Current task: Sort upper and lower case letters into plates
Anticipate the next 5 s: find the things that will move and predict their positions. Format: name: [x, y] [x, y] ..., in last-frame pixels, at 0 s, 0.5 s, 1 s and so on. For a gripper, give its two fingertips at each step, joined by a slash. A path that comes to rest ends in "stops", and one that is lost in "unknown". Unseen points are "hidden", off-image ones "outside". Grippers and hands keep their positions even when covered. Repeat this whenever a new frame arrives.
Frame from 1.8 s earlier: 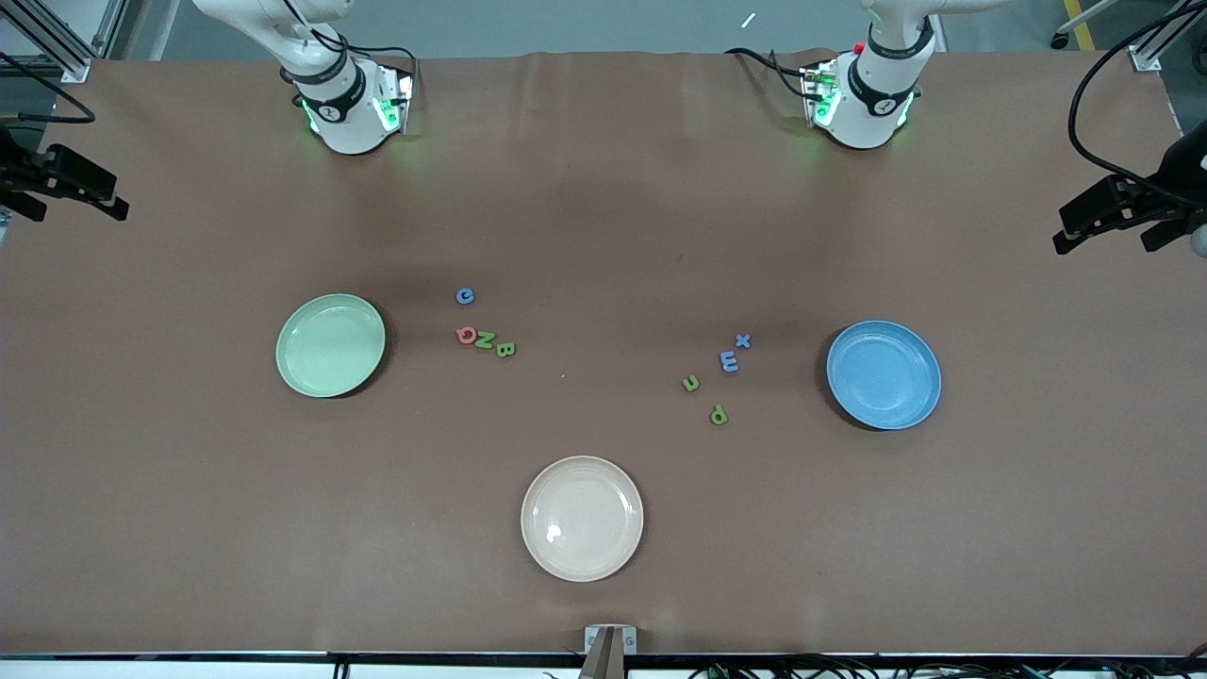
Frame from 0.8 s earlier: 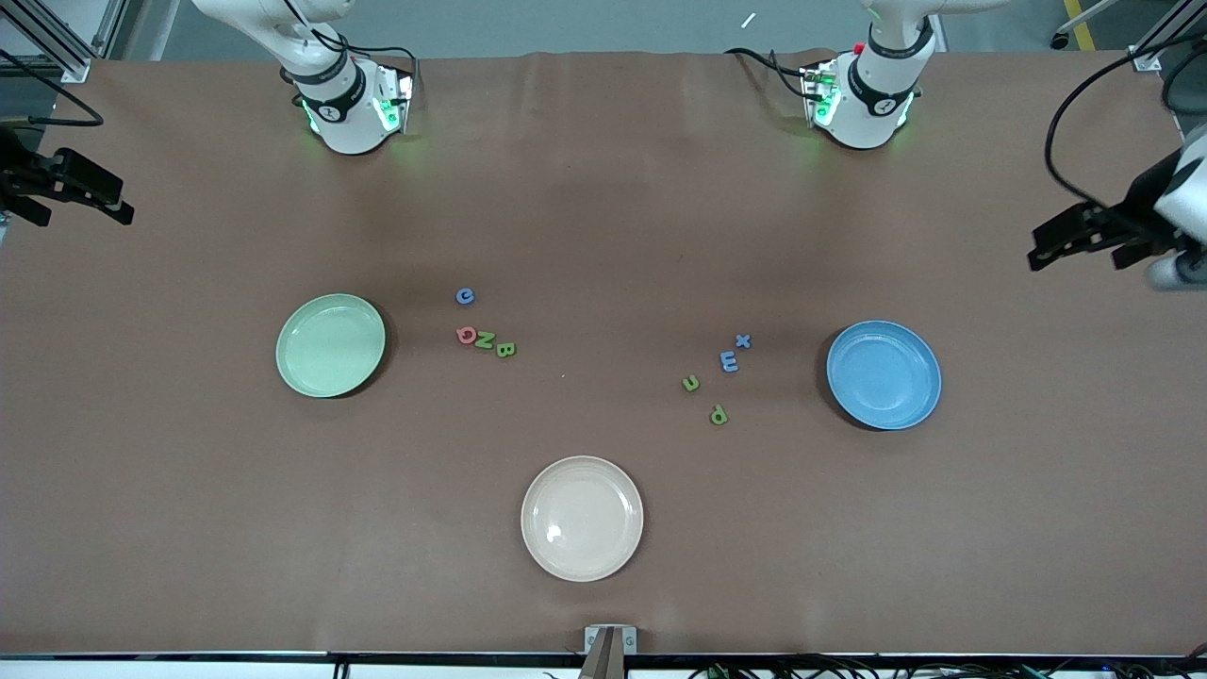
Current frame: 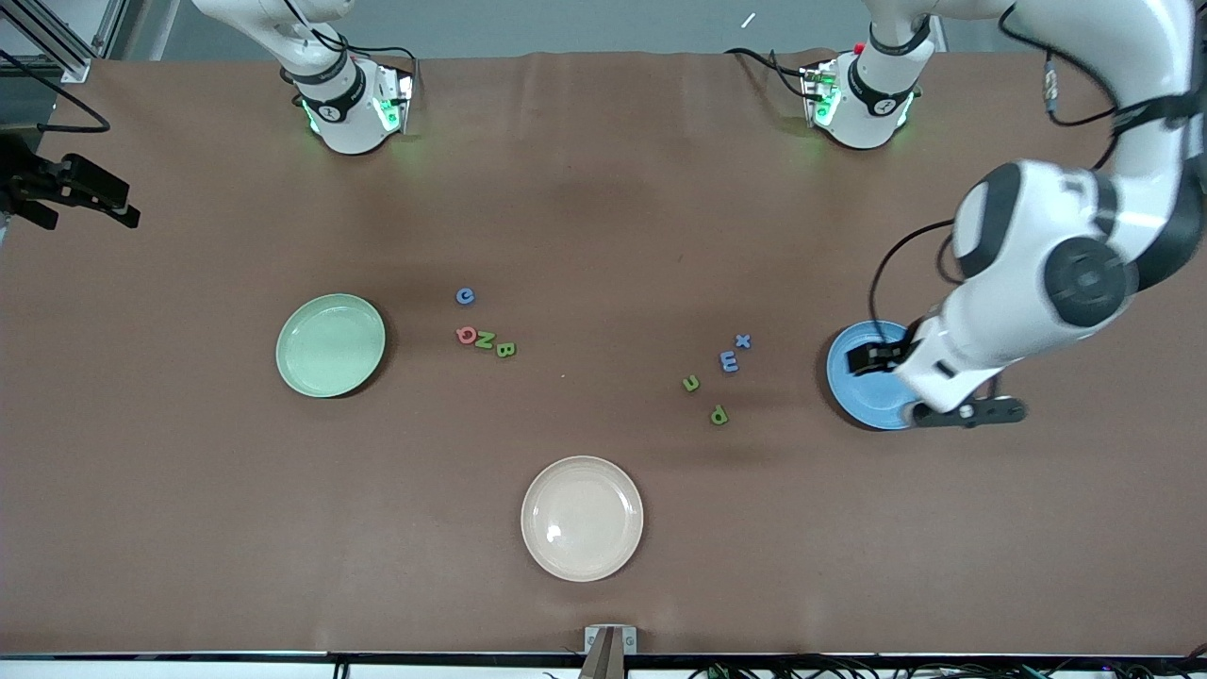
robot's left gripper: [856, 371]/[918, 367] [765, 409]/[820, 401] [710, 434]/[758, 416] [697, 435]/[741, 413] [699, 431]/[731, 414] [704, 428]/[729, 414] [706, 425]/[727, 414] [711, 424]/[723, 417] [760, 407]/[774, 401] [864, 369]/[879, 366] [899, 375]/[914, 374]
robot's right gripper: [60, 223]/[136, 221] [58, 226]/[134, 224] [54, 227]/[130, 225] [75, 254]/[148, 252] [133, 314]/[197, 316] [244, 305]/[300, 329] [360, 311]/[405, 340] [417, 296]/[447, 333] [434, 299]/[455, 339] [449, 311]/[466, 345] [455, 320]/[469, 349]

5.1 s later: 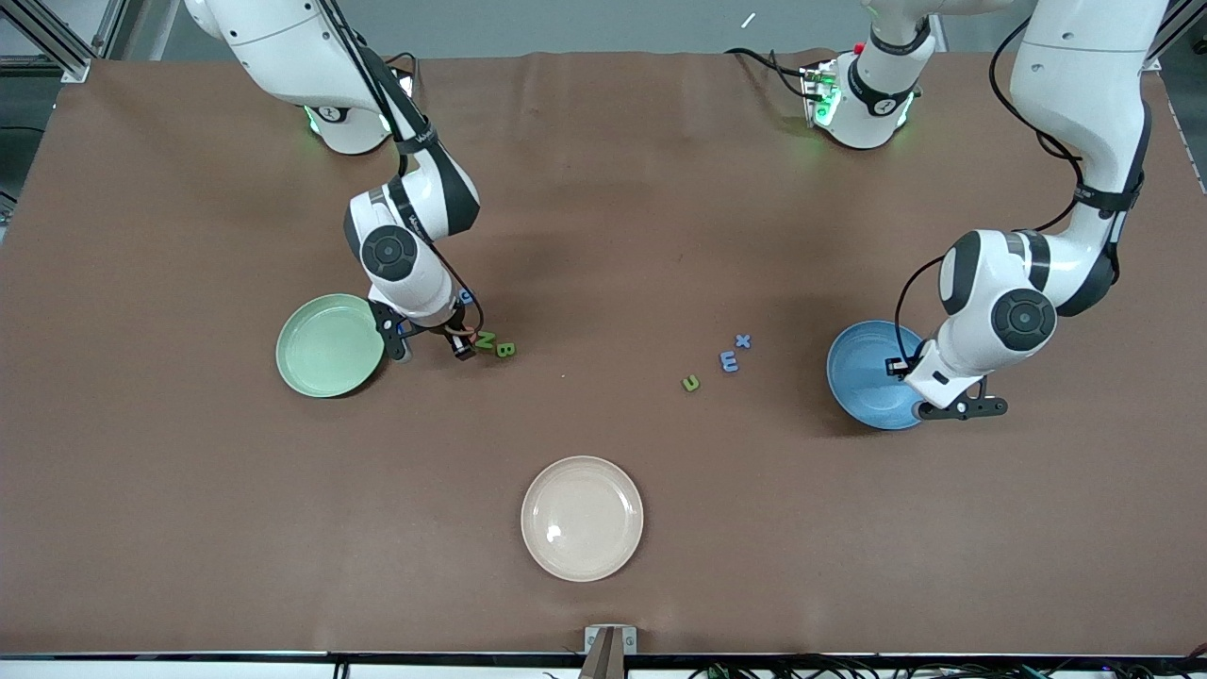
red letter Q: [466, 336] [466, 336] [466, 336] hidden hidden hidden hidden hidden [345, 321] stops
robot's left gripper: [901, 376]/[916, 375] [905, 376]/[920, 375] [900, 377]/[923, 376] [852, 382]/[905, 379] [760, 388]/[810, 375] [693, 392]/[736, 369] [677, 388]/[717, 365] [673, 390]/[706, 371] [680, 388]/[701, 376] [684, 389]/[696, 381] [699, 392]/[711, 385]
robot's right gripper: [456, 321]/[469, 350] [460, 329]/[470, 350] [462, 329]/[472, 349] [469, 327]/[478, 346] [469, 330]/[477, 345] [401, 333]/[411, 348] [371, 321]/[383, 334] [336, 318]/[348, 329] [332, 311]/[355, 331] [331, 298]/[375, 322] [389, 296]/[436, 311]

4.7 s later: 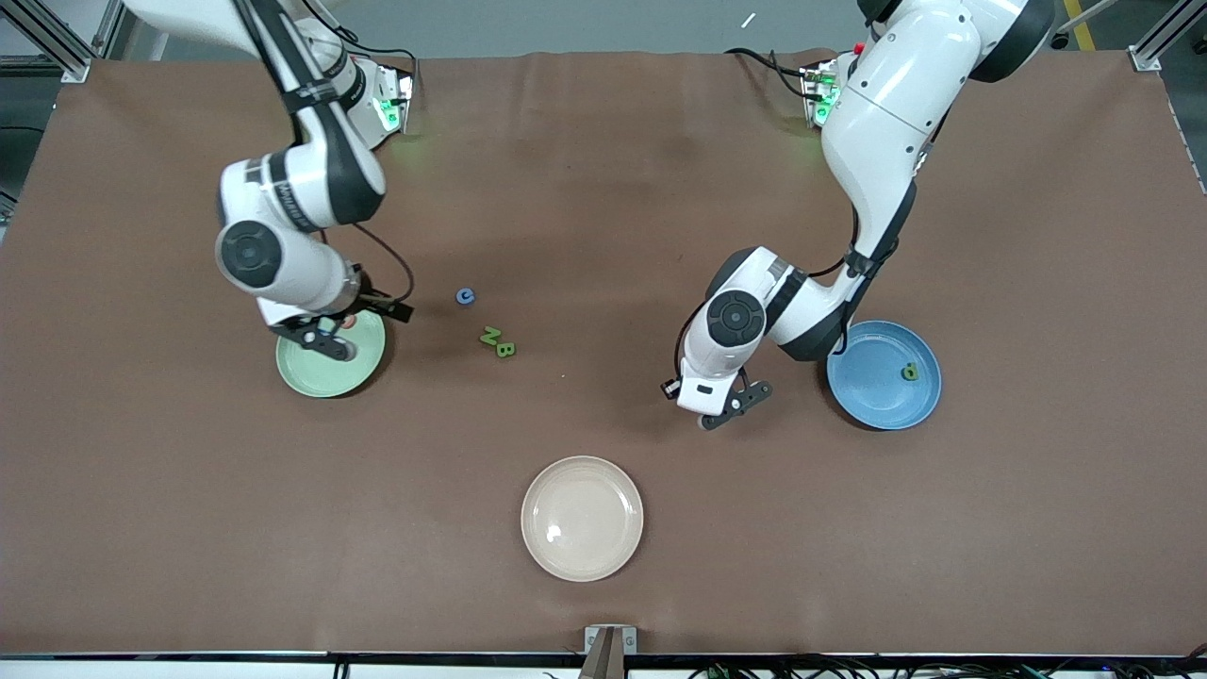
blue letter G: [464, 296] hidden hidden hidden [464, 296] [464, 296] [456, 301] [449, 306] [441, 311] [378, 332] [355, 344]
robot's left gripper: [685, 390]/[696, 383] [731, 390]/[743, 383] [819, 380]/[833, 375] [870, 387]/[884, 383] [879, 397]/[893, 394] [879, 401]/[893, 398] [865, 402]/[904, 395] [811, 383]/[865, 381] [736, 353]/[787, 352] [715, 340]/[761, 340] [720, 339]/[756, 339]
robot's right gripper: [357, 293]/[404, 312] [408, 297]/[453, 312] [433, 300]/[476, 314] [436, 298]/[478, 311] [443, 289]/[484, 302] [452, 286]/[491, 298] [456, 289]/[488, 299] [461, 295]/[479, 300] [435, 304]/[452, 310] [369, 326]/[388, 329] [345, 338]/[362, 340]

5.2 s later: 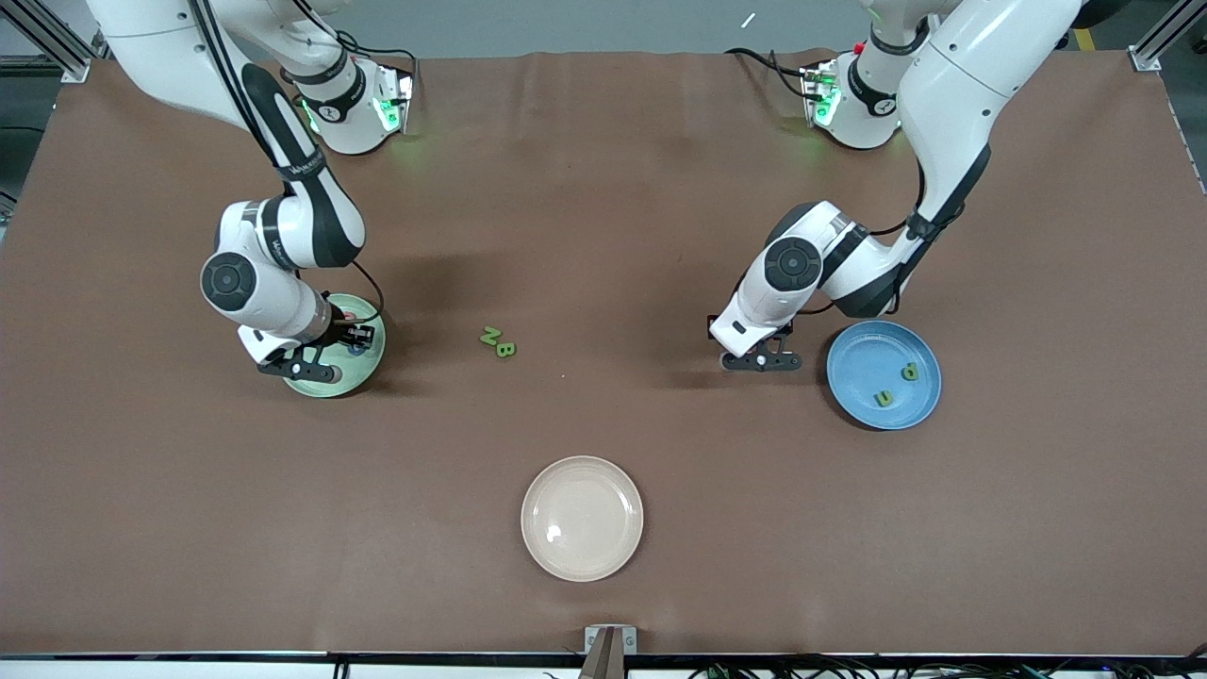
robot's left gripper: [722, 340]/[756, 340] [728, 340]/[753, 341] [737, 344]/[751, 344] [752, 352]/[766, 351] [826, 372]/[841, 371] [878, 364]/[893, 363] [889, 357]/[904, 356] [881, 357]/[896, 356] [866, 366]/[908, 367] [814, 372]/[867, 369] [736, 369]/[785, 358]
robot's right gripper: [349, 342]/[367, 344] [337, 339]/[377, 344] [382, 332]/[427, 343] [435, 328]/[477, 343] [459, 326]/[499, 343] [470, 321]/[509, 338] [459, 327]/[501, 341] [454, 323]/[497, 337] [456, 326]/[499, 340] [465, 327]/[506, 340] [478, 325]/[511, 335]

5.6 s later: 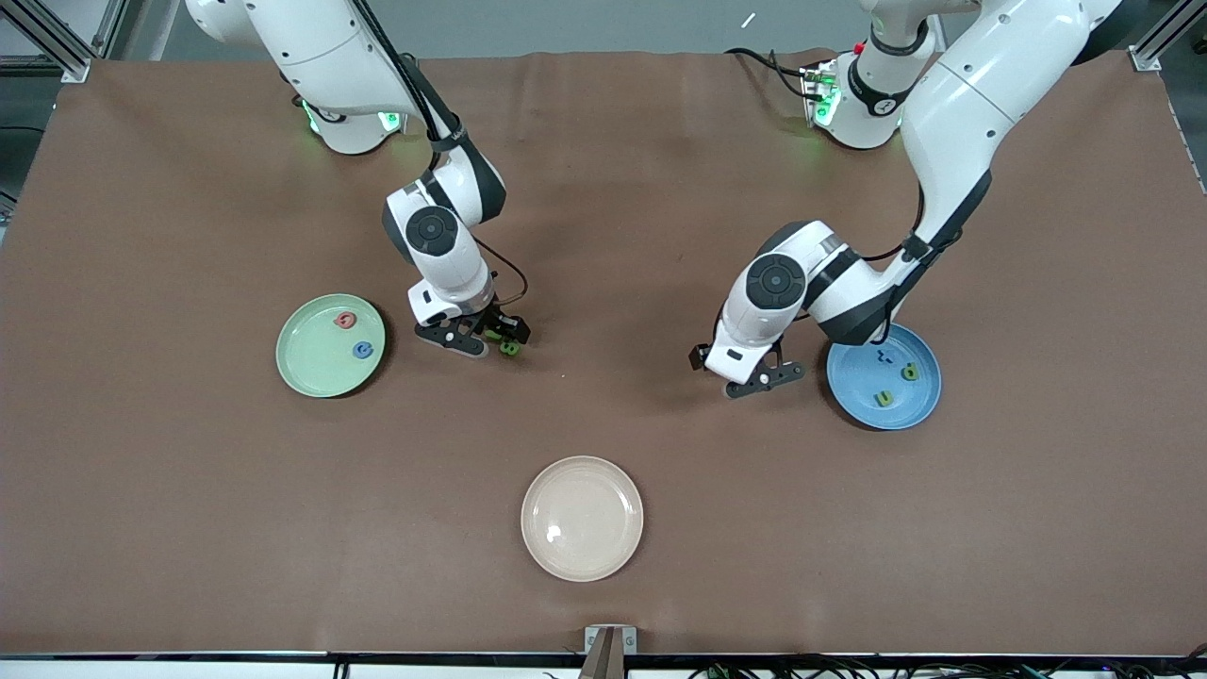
robot's left gripper: [707, 365]/[752, 352] [710, 363]/[750, 352] [712, 363]/[746, 353] [719, 368]/[741, 361] [722, 368]/[735, 364] [753, 380]/[767, 376] [838, 381]/[853, 378] [865, 381]/[880, 381] [851, 370]/[865, 372] [852, 370]/[871, 371] [852, 375]/[903, 379]
robot's right gripper: [482, 333]/[511, 342] [483, 335]/[512, 344] [477, 323]/[511, 336] [477, 322]/[511, 335] [480, 325]/[513, 338] [481, 328]/[514, 341] [474, 317]/[509, 330] [475, 318]/[509, 331] [482, 323]/[508, 333] [468, 331]/[484, 337] [355, 344]/[374, 346]

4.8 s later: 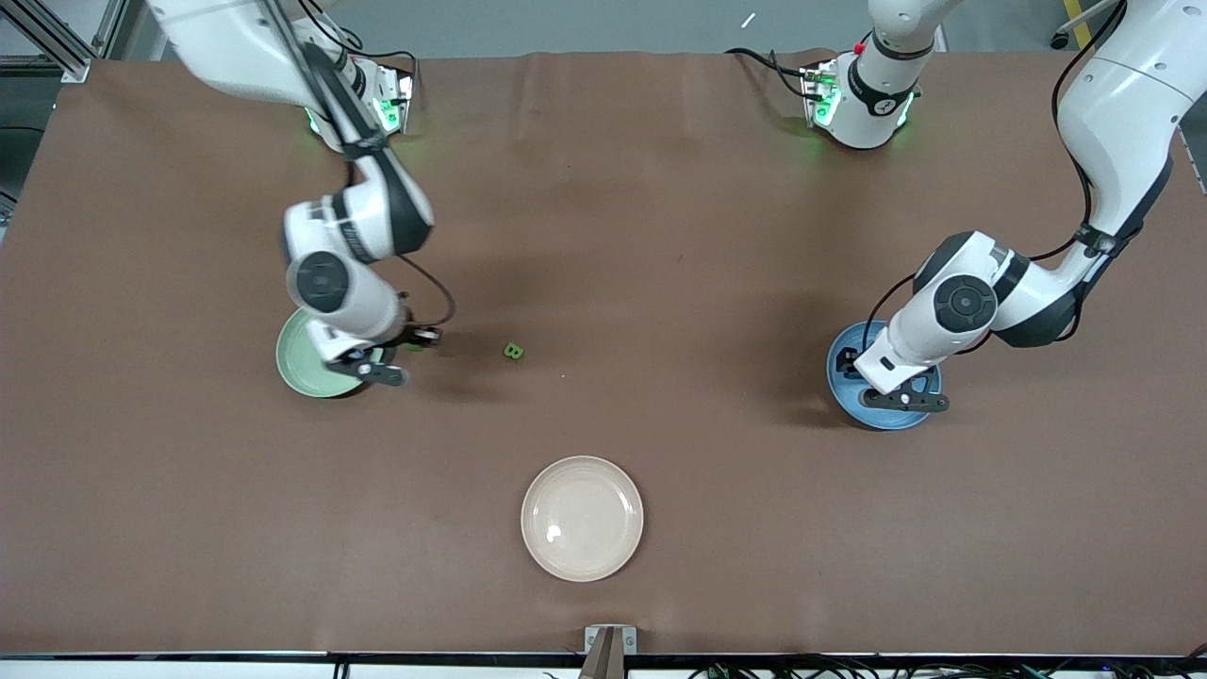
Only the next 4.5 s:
green letter N: hidden [292, 356] [313, 354] [334, 350] stops
robot's left gripper: [850, 373]/[889, 376] [859, 378]/[911, 381] [860, 375]/[911, 378] [841, 364]/[893, 366] [845, 363]/[899, 364] [929, 343]/[987, 343] [1016, 316]/[1083, 313] [1083, 257]/[1159, 253] [1075, 259]/[1150, 256] [1064, 258]/[1140, 257]
robot's right gripper: [409, 338]/[428, 342] [292, 352]/[311, 352] [315, 347]/[332, 346] [314, 345]/[350, 343] [379, 335]/[428, 343] [460, 338]/[505, 352] [492, 339]/[530, 352] [501, 342]/[531, 354] [501, 343]/[528, 353] [502, 350]/[518, 356]

